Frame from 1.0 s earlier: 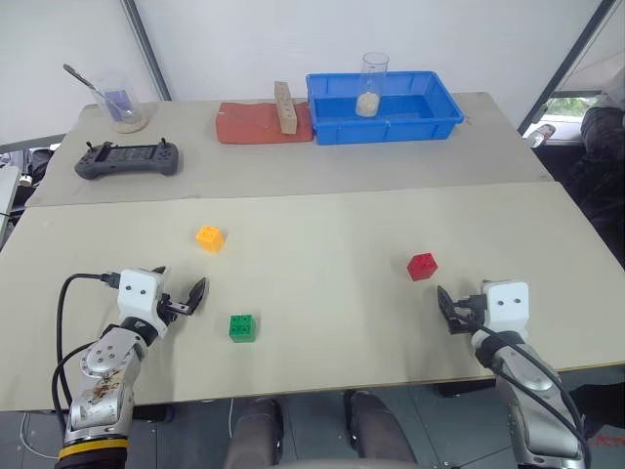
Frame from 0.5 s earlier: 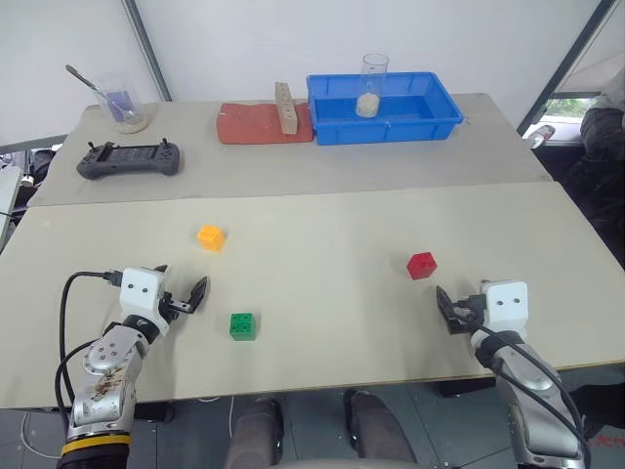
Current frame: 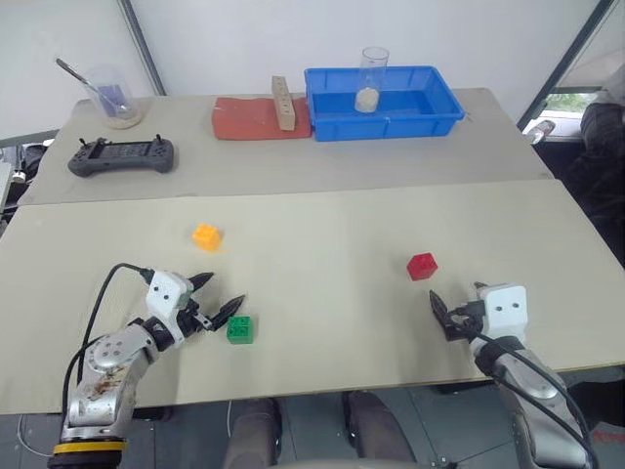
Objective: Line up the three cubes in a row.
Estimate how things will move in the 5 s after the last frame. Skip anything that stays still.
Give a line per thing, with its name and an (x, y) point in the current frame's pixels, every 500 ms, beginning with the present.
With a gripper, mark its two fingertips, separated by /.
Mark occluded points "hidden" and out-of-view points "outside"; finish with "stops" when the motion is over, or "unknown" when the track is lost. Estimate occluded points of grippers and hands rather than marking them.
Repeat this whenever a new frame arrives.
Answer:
red cube: (422, 267) (418, 265) (417, 264) (406, 257) (362, 240) (348, 263) (345, 271) (341, 278) (346, 279) stops
left gripper: (214, 273)/(245, 295) (275, 252)/(286, 297) (293, 249)/(300, 298) (290, 251)/(298, 301) (276, 262)/(286, 311) (258, 275)/(271, 324) (245, 272)/(256, 320) (232, 268)/(240, 316) (232, 297)/(230, 347) (241, 307)/(239, 352) (243, 306)/(246, 329)
right gripper: (430, 289)/(475, 282) (410, 285)/(452, 279) (403, 269)/(439, 264) (393, 261)/(415, 255) (353, 252)/(364, 233) (345, 273)/(352, 248) (349, 273)/(352, 240) (352, 272)/(352, 231) (336, 293)/(335, 236) (340, 297)/(343, 240) (345, 291)/(348, 235)

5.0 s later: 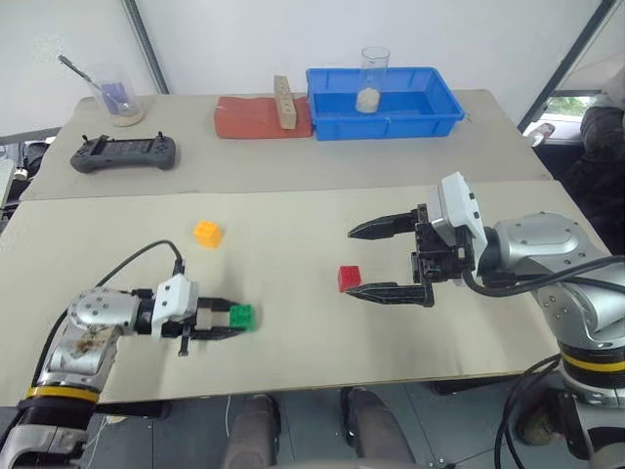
green cube: (242, 318) (274, 295) (293, 282) (305, 276) stops
yellow cube: (209, 234) (209, 234) (211, 233) (215, 232) (211, 232) hidden (213, 232) (230, 237) (248, 242) (258, 275) (263, 279)
left gripper: (243, 306)/(246, 329) (274, 284)/(277, 306) (293, 271)/(297, 292) (303, 263)/(307, 286) (290, 253)/(293, 289) (244, 230)/(263, 263) (186, 227)/(224, 238) (214, 231)/(240, 245) (242, 235)/(257, 251) (257, 264)/(265, 284) (263, 268)/(269, 289)
right gripper: (345, 291)/(348, 235) (349, 281)/(355, 227) (354, 278)/(361, 225) (356, 280)/(365, 230) (356, 280)/(365, 229) (346, 275)/(356, 222) (327, 260)/(340, 207) (334, 263)/(347, 212) (340, 266)/(354, 216) (342, 271)/(354, 222) (343, 274)/(356, 224)

